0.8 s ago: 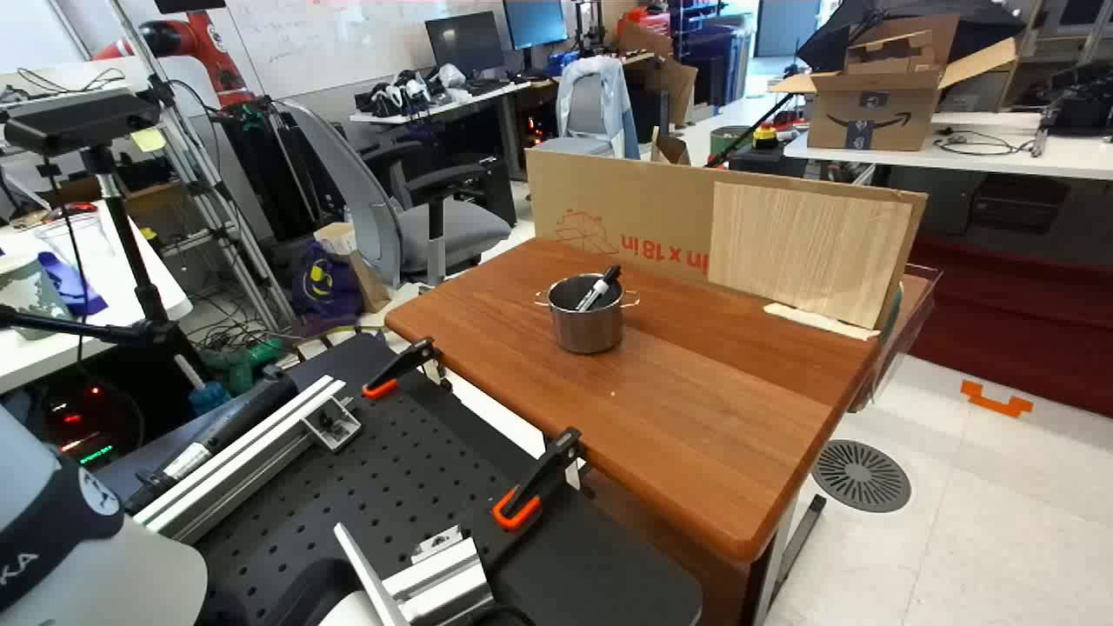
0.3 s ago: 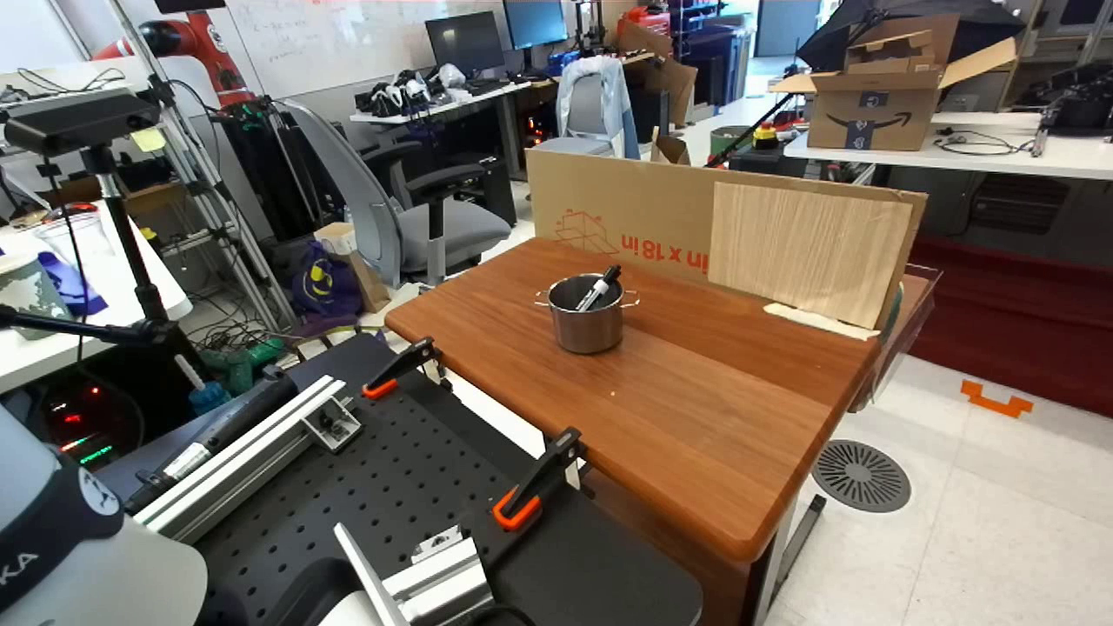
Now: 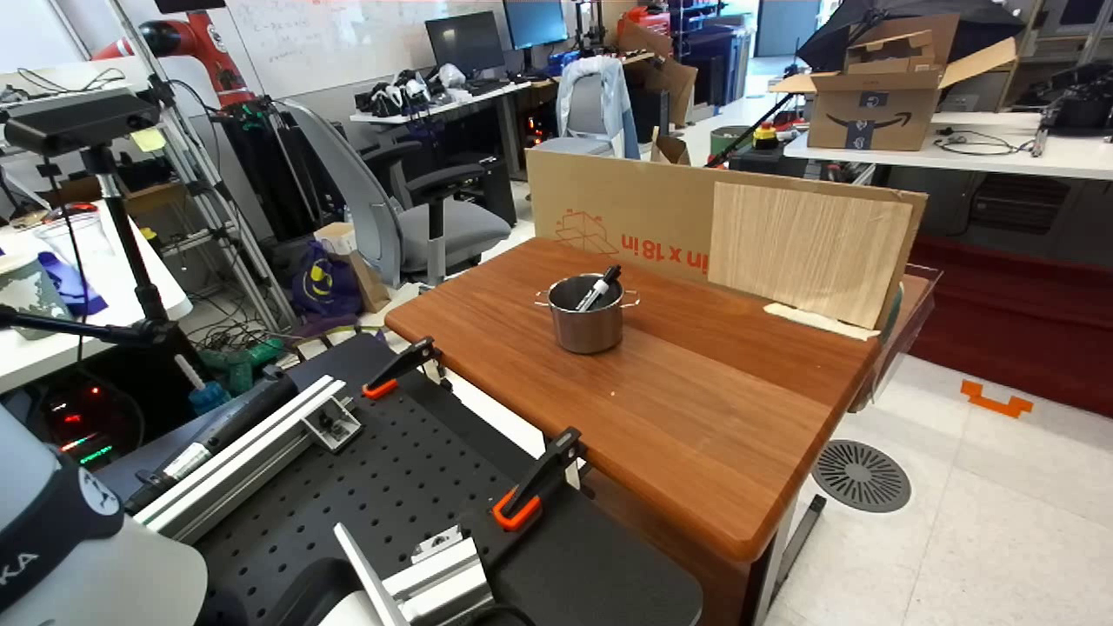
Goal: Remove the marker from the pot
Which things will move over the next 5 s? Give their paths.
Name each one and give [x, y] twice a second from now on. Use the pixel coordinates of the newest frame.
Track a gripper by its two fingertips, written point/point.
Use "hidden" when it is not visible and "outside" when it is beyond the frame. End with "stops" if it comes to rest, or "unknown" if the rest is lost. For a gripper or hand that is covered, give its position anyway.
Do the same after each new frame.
black and white marker: [591, 297] [591, 297] [591, 297] [591, 297] [591, 297] [591, 297] [590, 297] [586, 297] [589, 290] [583, 264] [553, 230]
gripper: outside [536, 33]/[475, 66] [576, 157]/[525, 155] [595, 219]/[552, 204] [612, 258]/[574, 239] [620, 275]/[586, 255] [618, 286]/[597, 273] [615, 278]/[608, 273] [617, 276]/[610, 272] [622, 239]/[615, 235] [584, 202]/[577, 200]

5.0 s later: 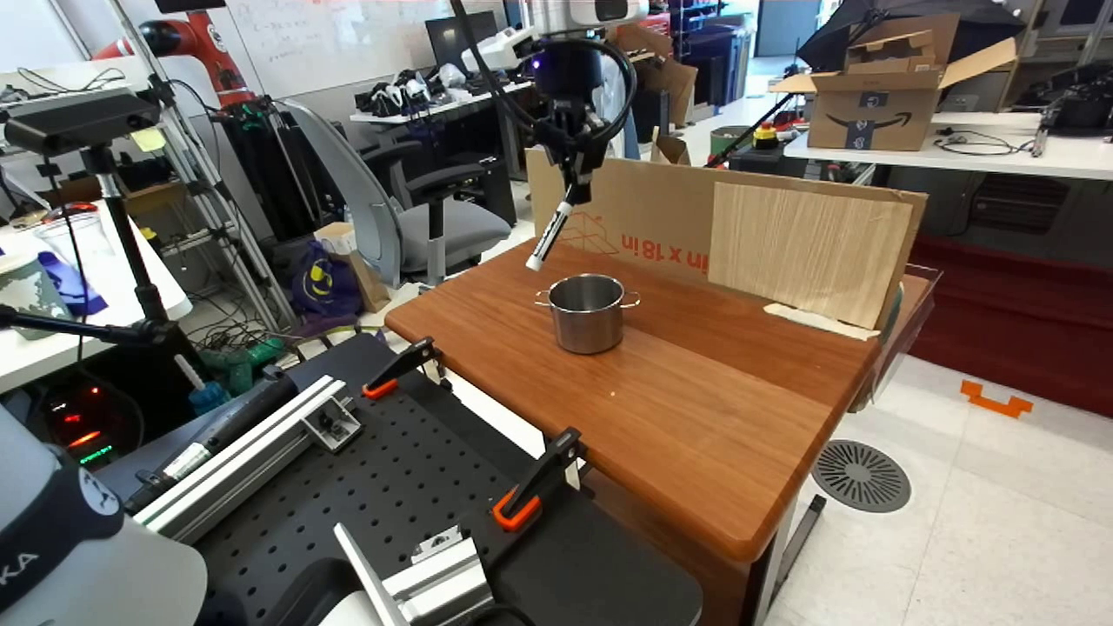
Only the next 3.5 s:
black and white marker: [553, 230] [517, 259] [517, 278] [521, 285] [526, 288] [532, 292] [539, 296] [543, 299]
gripper: [584, 202]/[577, 200] [544, 234]/[538, 232] [542, 259]/[536, 256] [552, 274]/[546, 272] [559, 279]/[548, 275] [568, 276]/[542, 267] [570, 264]/[541, 255] [561, 233]/[532, 225]

